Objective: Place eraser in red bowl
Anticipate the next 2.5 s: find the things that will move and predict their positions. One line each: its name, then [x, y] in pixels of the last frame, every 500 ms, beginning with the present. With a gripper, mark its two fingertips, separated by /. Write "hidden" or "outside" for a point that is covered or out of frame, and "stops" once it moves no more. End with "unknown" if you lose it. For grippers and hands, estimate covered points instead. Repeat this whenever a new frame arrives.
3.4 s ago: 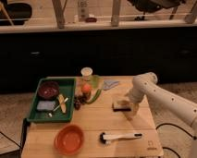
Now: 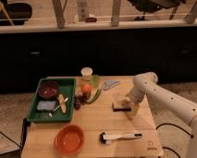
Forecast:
robot's right gripper: [133, 116]/[127, 99] [133, 116]/[127, 99] [133, 116]/[127, 99] [131, 116]/[125, 99] [130, 115]/[123, 98] [128, 115]/[121, 99]

